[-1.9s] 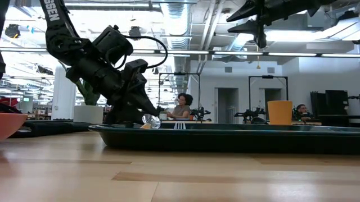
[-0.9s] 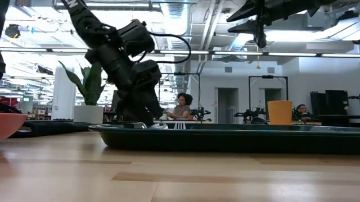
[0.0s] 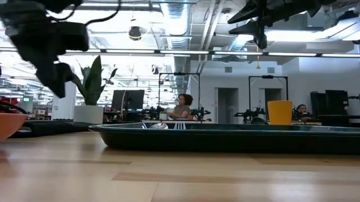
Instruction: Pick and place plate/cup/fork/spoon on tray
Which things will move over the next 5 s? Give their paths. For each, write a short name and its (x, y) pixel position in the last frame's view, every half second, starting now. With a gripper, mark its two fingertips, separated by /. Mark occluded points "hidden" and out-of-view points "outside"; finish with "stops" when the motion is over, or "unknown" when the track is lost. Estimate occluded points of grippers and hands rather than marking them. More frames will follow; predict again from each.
red-orange plate: (7, 126) (7, 126) (11, 127) (15, 128) (39, 48) (134, 37) (210, 55) (273, 93) (299, 117) stops
robot's left gripper: (62, 97)/(54, 82) (36, 116)/(9, 101) (21, 145)/outside outside outside (100, 63)/(100, 63) (172, 80)/(172, 80) (233, 96)/(233, 96) (242, 111)/(242, 111) stops
robot's right gripper: (229, 23)/(230, 33) (228, 22)/(230, 33) (228, 22)/(230, 33) (229, 23)/(230, 33) (230, 26)/(231, 36) (226, 11)/(226, 21) outside outside stops

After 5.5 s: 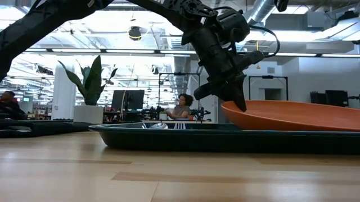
red-orange plate: (299, 118) (301, 123) stops
robot's left gripper: (244, 111)/(244, 111) (244, 111)/(247, 109) (239, 110)/(247, 107) (229, 75)/(239, 70) (208, 49)/(216, 43) (187, 23)/(194, 17) (183, 24)/(190, 19) stops
robot's right gripper: outside outside outside outside/(255, 6) (275, 76)/(282, 76) (277, 96)/(284, 96) (272, 102)/(279, 101) (282, 98)/(286, 97) (281, 99)/(281, 99) (270, 95)/(275, 95) (268, 104)/(275, 103)

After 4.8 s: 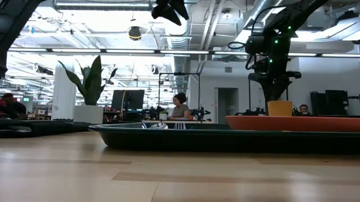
yellow-orange cup: (280, 115) (279, 114) (239, 98) (209, 106) (196, 111) (195, 112) (195, 112) (195, 112) (195, 112) (197, 102) (199, 89)
robot's left gripper: (182, 25)/(188, 20) (180, 27)/(186, 21) (172, 33)/(177, 26) (162, 34)/(166, 27) (152, 20)/(156, 13) (152, 20)/(156, 14) (167, 44)/(172, 37) (183, 77)/(187, 72) (189, 90)/(194, 88) (188, 100)/(193, 98) (188, 107)/(189, 106)
robot's right gripper: (266, 100)/(275, 99) (268, 106)/(269, 106) (234, 86)/(234, 86) (199, 90)/(199, 90) (196, 103)/(196, 103) (192, 91)/(195, 93) (224, 38)/(228, 42) (251, 2)/(256, 10) outside/(254, 7) outside/(255, 2) outside

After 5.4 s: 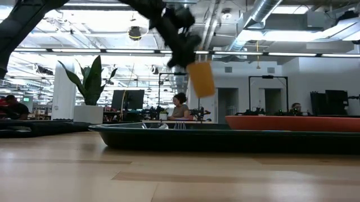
yellow-orange cup: (201, 79) (221, 91) (228, 110) (233, 111) (235, 111) stops
robot's left gripper: (198, 77)/(198, 77) (225, 90)/(225, 90) (227, 99)/(227, 99) (231, 103)/(231, 103) (230, 103)/(233, 103) (229, 102)/(236, 100) (223, 65)/(230, 57) outside (140, 5)/outside (112, 30)/(110, 14) (104, 53)/(101, 37)
robot's right gripper: outside/(261, 1) outside outside outside outside outside outside outside outside/(296, 10) (281, 28)/(280, 40) (278, 41)/(275, 52)

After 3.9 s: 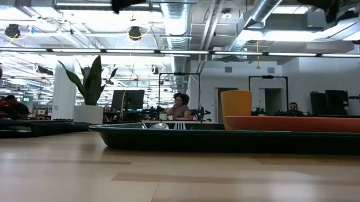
robot's left gripper: outside (117, 27)/(115, 12) (104, 48)/(101, 31) (102, 62)/(100, 47) (102, 66)/(101, 51) (101, 68)/(101, 54) stops
robot's right gripper: outside/(293, 3) (284, 25)/(282, 37) (278, 40)/(275, 52) (280, 40)/(276, 52) (279, 49)/(276, 59) (279, 53)/(276, 63) stops

